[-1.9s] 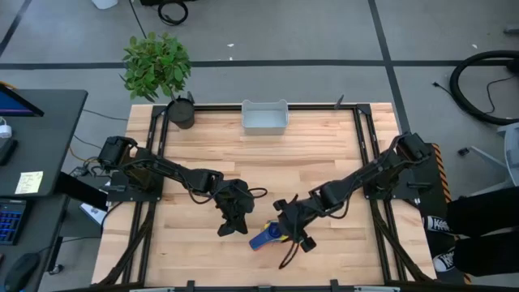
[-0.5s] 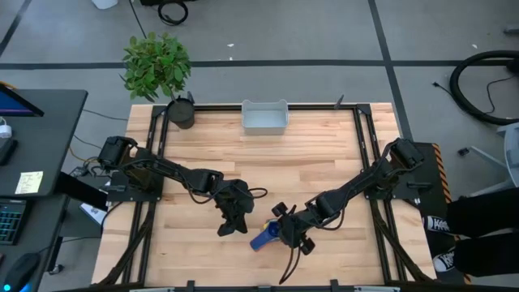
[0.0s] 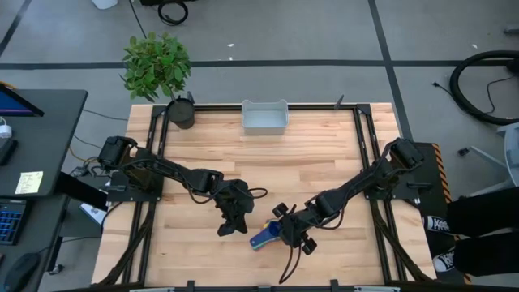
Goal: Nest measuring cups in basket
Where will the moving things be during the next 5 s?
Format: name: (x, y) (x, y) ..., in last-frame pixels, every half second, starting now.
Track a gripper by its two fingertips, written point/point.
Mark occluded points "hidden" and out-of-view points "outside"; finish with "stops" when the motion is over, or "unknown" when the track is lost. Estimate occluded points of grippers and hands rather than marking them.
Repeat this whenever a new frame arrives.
robot's left gripper: (246, 233)/(246, 234) (246, 233)/(245, 234) (245, 233)/(245, 234) (245, 233)/(244, 234) (245, 233)/(244, 234) (237, 235)/(236, 237) (237, 239)/(235, 246) (239, 242)/(241, 248) (238, 244)/(240, 251) (240, 247)/(244, 250) (239, 249)/(242, 252)
robot's right gripper: (284, 242)/(278, 234) (282, 243)/(276, 236) (281, 242)/(275, 235) (278, 239)/(274, 235) (273, 237)/(270, 234) (272, 237)/(270, 234) stops

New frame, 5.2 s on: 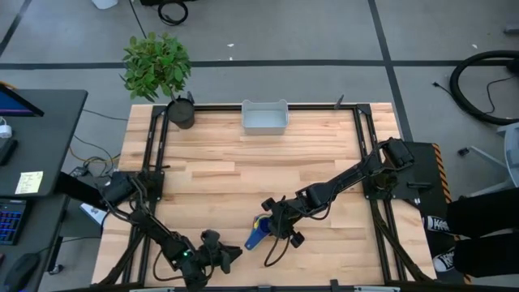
robot's left gripper: (240, 249)/(243, 252) (247, 252)/(249, 258) (246, 245)/(249, 251) (246, 238)/(248, 243) (244, 239)/(246, 243) (242, 252)/(244, 256) (242, 247)/(245, 249) (247, 264)/(249, 269) (251, 268)/(254, 274) (245, 258)/(247, 260) (236, 244)/(238, 246)

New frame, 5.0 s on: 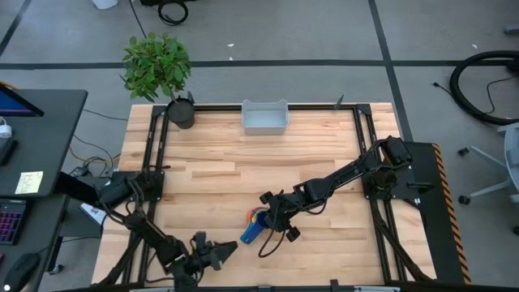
robot's left gripper: (236, 244)/(238, 246) (240, 241)/(243, 243) (237, 240)/(241, 242) (238, 239)/(242, 241) (242, 239)/(246, 242) (240, 239)/(244, 242) (244, 240)/(248, 244) (247, 236)/(251, 241) (249, 233)/(253, 237) (253, 233)/(257, 235) (255, 234)/(257, 235)

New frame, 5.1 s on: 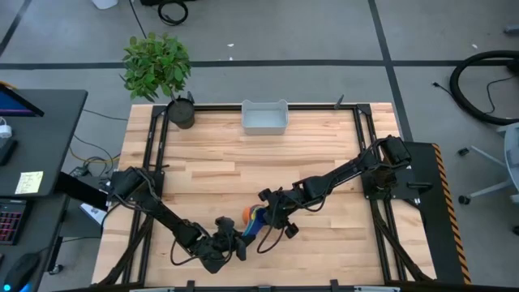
stack of colorful measuring cups: (254, 220) (254, 220) (254, 220) (253, 210) (254, 186) (258, 151) (259, 126) (261, 106) (261, 103) (262, 106) (263, 109)
robot's left gripper: (255, 234)/(257, 235) (255, 233)/(257, 235) (257, 233)/(258, 235) (259, 225)/(261, 227) (256, 199)/(258, 201) (257, 162)/(259, 164) (255, 131)/(256, 133) (256, 114)/(257, 115) (260, 110)/(262, 111) (259, 115)/(261, 115) (262, 119)/(263, 119)
robot's right gripper: (265, 225)/(263, 222) (264, 224)/(262, 221) (264, 226)/(263, 224) (265, 222)/(264, 221) (264, 198)/(263, 196) (268, 161)/(267, 159) (267, 132)/(267, 131) (268, 115)/(268, 114) (269, 111)/(269, 110) (268, 115)/(268, 114) (271, 116)/(271, 115)

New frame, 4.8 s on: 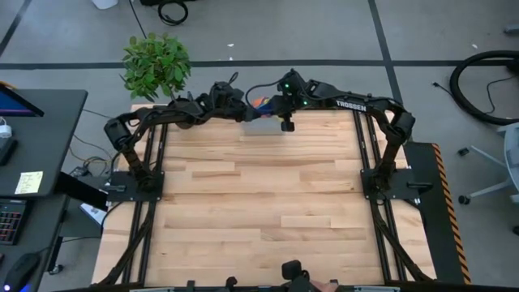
robot's left gripper: (260, 117)/(262, 117) (261, 120)/(262, 120) (260, 123)/(262, 123) (258, 124)/(259, 123) (254, 124)/(256, 123) (257, 123)/(259, 123) (258, 125)/(261, 124) (258, 125)/(261, 124) (258, 126)/(260, 124) (257, 127)/(259, 124) (252, 128)/(254, 126)

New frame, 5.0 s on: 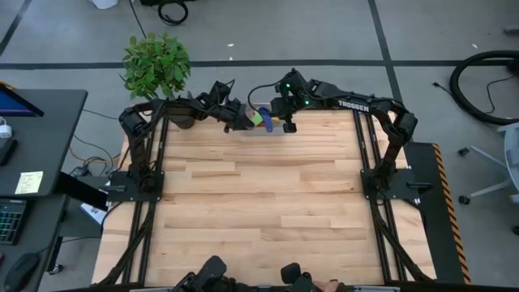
robot's left gripper: (252, 128)/(254, 126) (241, 124)/(245, 122) (240, 125)/(243, 123) (236, 119)/(241, 118) (238, 117)/(242, 116) (241, 119)/(246, 117) (243, 120)/(248, 118) (261, 121)/(265, 120) (253, 118)/(258, 118) (252, 118)/(257, 118) (248, 117)/(253, 118)
robot's right gripper: (270, 117)/(270, 116) (270, 117)/(269, 116) (270, 117)/(269, 116) (268, 122)/(268, 121) (265, 122)/(265, 121) (266, 123)/(266, 122) (267, 126)/(267, 125) (264, 129)/(264, 128) (266, 130)/(265, 129) (266, 126)/(266, 125) (273, 123)/(273, 122)

